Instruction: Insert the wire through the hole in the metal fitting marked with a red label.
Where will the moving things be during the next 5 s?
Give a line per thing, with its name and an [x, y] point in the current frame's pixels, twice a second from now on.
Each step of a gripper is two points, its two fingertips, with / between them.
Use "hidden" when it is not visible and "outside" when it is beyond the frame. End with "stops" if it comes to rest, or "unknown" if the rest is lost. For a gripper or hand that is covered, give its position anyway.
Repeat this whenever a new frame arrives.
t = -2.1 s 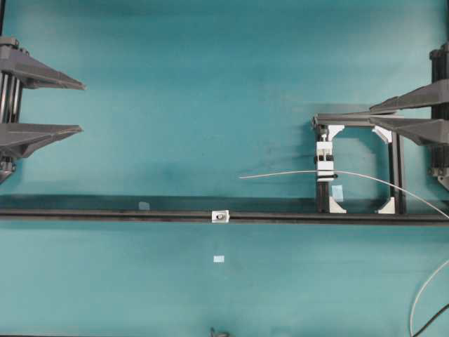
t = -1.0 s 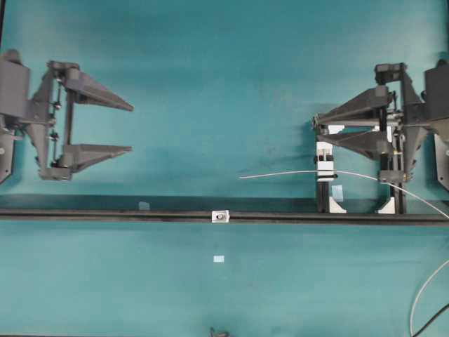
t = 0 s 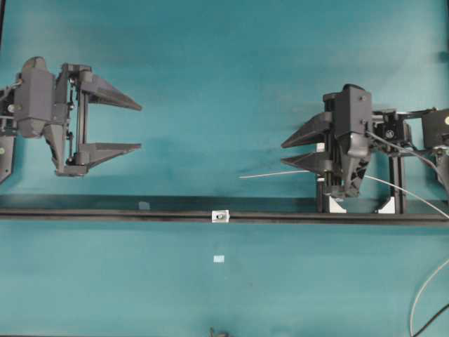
thin white wire: [354, 174] [354, 174] [354, 174] [354, 174] [354, 174] [354, 174] [354, 174] [356, 175] [359, 182] [361, 193] [361, 206]
robot's left gripper: [142, 111]/[142, 149] [144, 111]/[143, 149] [144, 111]/[143, 148] [143, 111]/[143, 148] [143, 111]/[142, 149] [142, 112]/[142, 149] [142, 112]/[142, 149] [143, 112]/[142, 148] [149, 108]/[149, 146] [147, 137]/[142, 176] [134, 161]/[126, 198]
robot's right gripper: [287, 163]/[289, 142] [283, 172]/[285, 151] [283, 174]/[286, 154] [282, 177]/[285, 157] [276, 177]/[279, 158] [273, 177]/[276, 159] [275, 169]/[275, 168] [275, 166]/[275, 166] [288, 161]/[288, 161] [289, 188]/[289, 187] [282, 205]/[282, 205]

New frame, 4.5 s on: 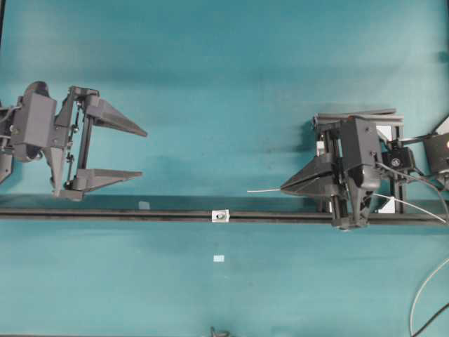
thin white wire: [361, 193] [361, 206] [360, 216] [360, 218] [359, 220] [359, 222] [358, 223] [358, 224] stops
robot's left gripper: [147, 137]/[142, 176] [134, 161]/[126, 198] [129, 171]/[120, 207] [129, 172]/[120, 208] [128, 172]/[119, 208] [129, 172]/[119, 208] [146, 187]/[137, 222] [191, 212]/[181, 247] [199, 211]/[191, 245] [201, 208]/[194, 241] [202, 206]/[195, 240]
robot's right gripper: [289, 187]/[289, 187] [282, 205]/[282, 204] [281, 211]/[281, 211] [276, 212]/[276, 211] [276, 216]/[276, 215] [273, 216]/[273, 215] [270, 218]/[270, 217] stops

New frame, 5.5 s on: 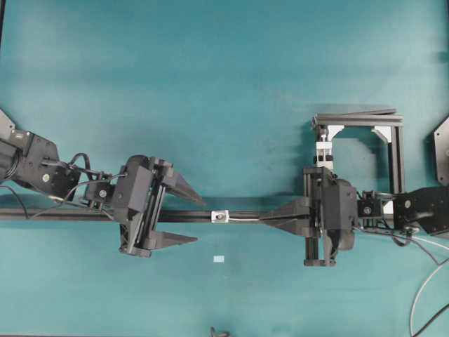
thin white wire: [354, 227] [355, 227] [355, 226] [354, 227] [351, 228] [347, 229] [341, 230] [338, 231] [337, 231] [336, 233] [330, 236]
robot's left gripper: [202, 206]/[195, 240] [202, 206]/[195, 240] [202, 206]/[195, 240] [202, 206]/[195, 240] [203, 206]/[196, 240] [204, 207]/[197, 241] [205, 206]/[198, 240] [212, 204]/[207, 236] [210, 218]/[210, 218] [208, 217]/[208, 217] [197, 215]/[197, 215]
robot's right gripper: [266, 218]/[266, 217] [268, 215]/[268, 215] [267, 217]/[267, 216] [266, 217]/[266, 217] [263, 217]/[263, 217] [253, 213]/[253, 212] [241, 211]/[241, 211] [237, 213]/[237, 213] [237, 214]/[237, 213] [236, 215]/[236, 215] [238, 240]/[241, 194]

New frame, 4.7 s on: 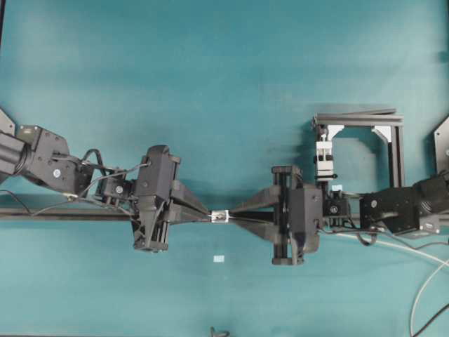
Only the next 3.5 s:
thin white wire: [336, 234] [324, 237] [310, 233] [307, 232] [307, 230] stops
robot's left gripper: [207, 217]/[207, 217] [183, 211]/[183, 211] [154, 210]/[154, 210] [148, 210]/[148, 210] [147, 192]/[141, 226] [149, 186]/[141, 232] [149, 178]/[142, 225] [152, 174]/[145, 220]
robot's right gripper: [235, 226]/[237, 206] [244, 239]/[246, 193] [244, 238]/[247, 193] [244, 239]/[247, 193] [244, 239]/[246, 193] [244, 239]/[246, 193] [256, 230]/[258, 183] [263, 222]/[266, 176]

